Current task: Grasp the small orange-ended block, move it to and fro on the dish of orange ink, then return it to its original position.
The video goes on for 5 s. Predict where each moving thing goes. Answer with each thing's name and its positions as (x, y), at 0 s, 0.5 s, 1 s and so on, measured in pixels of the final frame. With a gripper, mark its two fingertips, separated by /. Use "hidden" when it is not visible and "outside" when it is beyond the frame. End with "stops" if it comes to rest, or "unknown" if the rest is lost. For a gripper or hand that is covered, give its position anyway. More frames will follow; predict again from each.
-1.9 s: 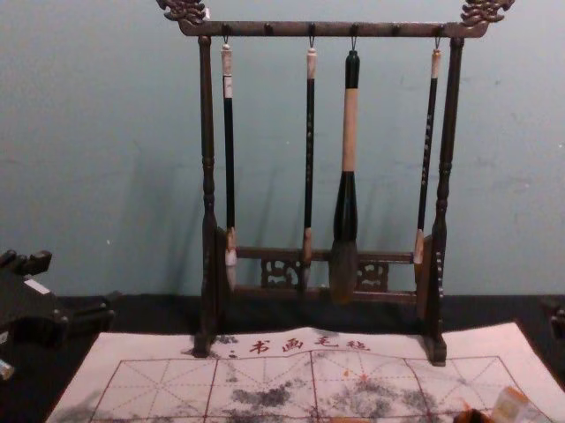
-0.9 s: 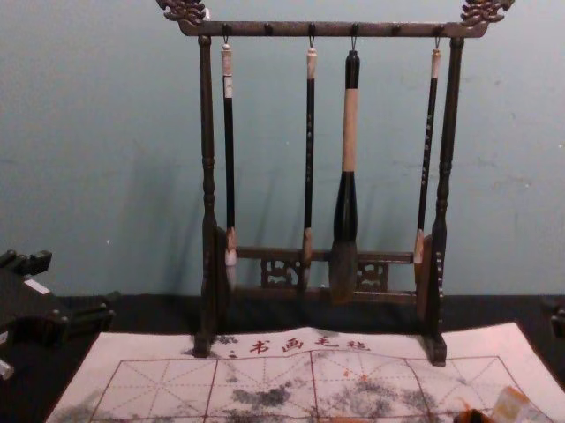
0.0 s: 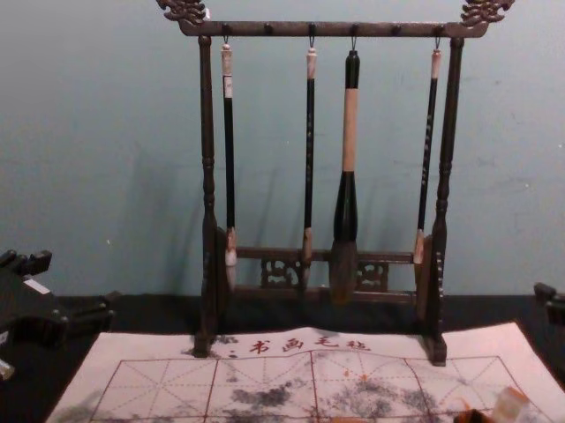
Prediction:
small orange-ended block: (506, 411) (506, 411) (506, 411) (506, 411) (506, 411) (506, 411) (506, 411) (506, 411) (506, 410) (503, 403) (491, 365)
right gripper: (539, 293)/(563, 262) (516, 333)/(562, 297) (495, 386)/(549, 356) (485, 411)/(538, 391) (480, 419)/(534, 402) (481, 419)/(531, 405) (492, 416)/(527, 407) (504, 414)/(522, 408) (504, 412)/(522, 406) (505, 400)/(522, 394) (498, 354)/(515, 347)

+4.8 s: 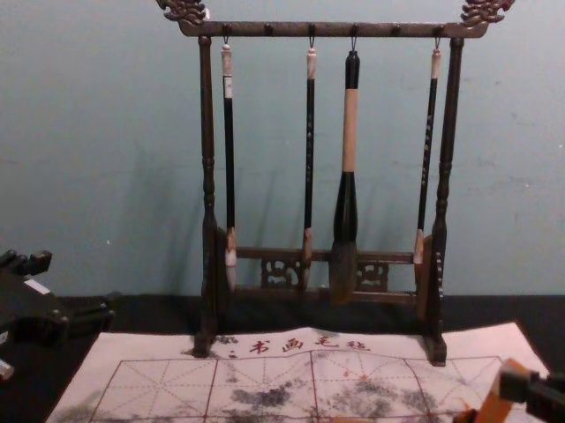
small orange-ended block: (499, 395) (479, 320) (421, 321) (384, 390) (373, 395) (363, 399) (367, 404) (385, 410) (370, 418) (349, 414) (346, 403)
right gripper: (505, 386)/(522, 380) (487, 305)/(504, 298) (423, 307)/(439, 298) (380, 376)/(398, 363) (369, 383)/(385, 370) (357, 391)/(372, 377) (360, 400)/(376, 386) (378, 412)/(396, 399) (364, 421)/(381, 420) (342, 419)/(360, 409) (339, 398)/(356, 383)

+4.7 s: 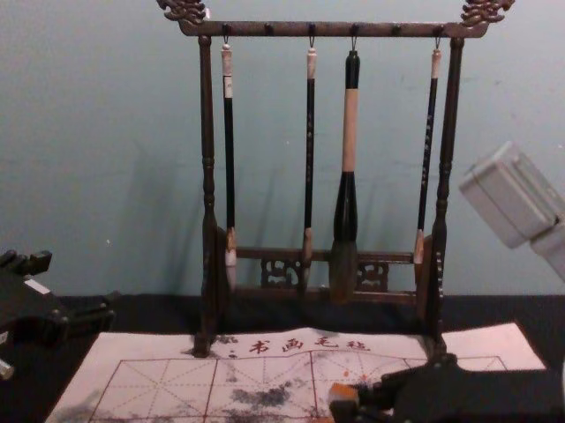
small orange-ended block: (343, 410) (348, 398) (349, 408) (350, 417) (340, 409) (338, 402) (365, 406) (351, 415) (330, 412) (338, 401) (393, 372)
right gripper: (336, 412)/(355, 396) (341, 389)/(358, 375) (342, 406)/(359, 396) (343, 421)/(360, 417) (333, 407)/(350, 397) (331, 396)/(348, 382) (358, 406)/(376, 390) (344, 421)/(361, 412) (323, 414)/(341, 401) (331, 394)/(348, 379) (387, 359)/(404, 345)

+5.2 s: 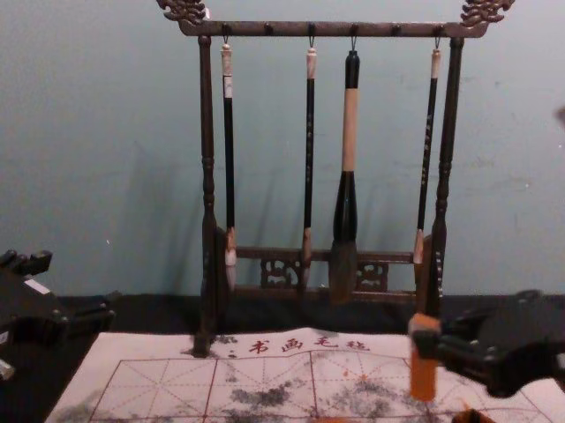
small orange-ended block: (424, 357) (446, 372) (468, 387) (485, 400) (483, 407) (481, 412) stops
right gripper: (418, 343)/(434, 330) (440, 360)/(457, 346) (462, 377)/(480, 363) (480, 394)/(497, 379) (477, 408)/(495, 393) (473, 419)/(493, 405) (470, 421)/(496, 405) (472, 421)/(499, 402) (491, 421)/(502, 382) (503, 421)/(503, 371) outside

